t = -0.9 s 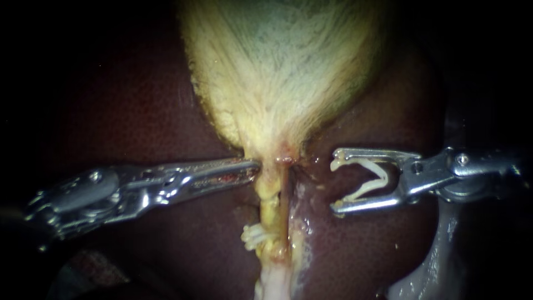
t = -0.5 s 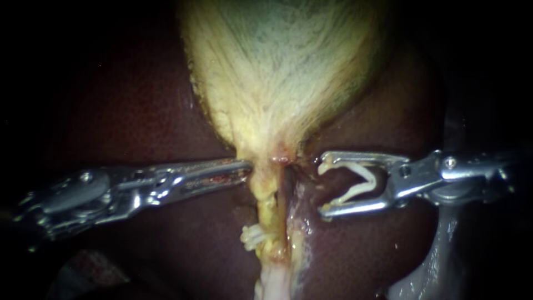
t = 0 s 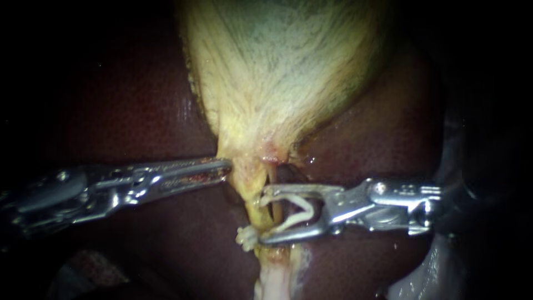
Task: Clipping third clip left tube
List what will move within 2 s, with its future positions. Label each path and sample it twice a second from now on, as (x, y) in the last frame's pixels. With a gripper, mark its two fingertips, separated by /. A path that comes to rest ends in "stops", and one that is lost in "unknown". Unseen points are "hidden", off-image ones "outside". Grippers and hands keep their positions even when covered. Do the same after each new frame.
white surgical clip: (289, 212) (284, 209) (276, 208) (265, 207) (254, 207)
left gripper: (231, 163)/(229, 173) (230, 165)/(228, 177) (232, 167)/(230, 179) (237, 168)/(235, 179) (241, 168)/(240, 179)
right gripper: (264, 191)/(259, 239) (264, 188)/(257, 233) (257, 187)/(250, 230) (246, 188)/(238, 229) (235, 189)/(227, 229)

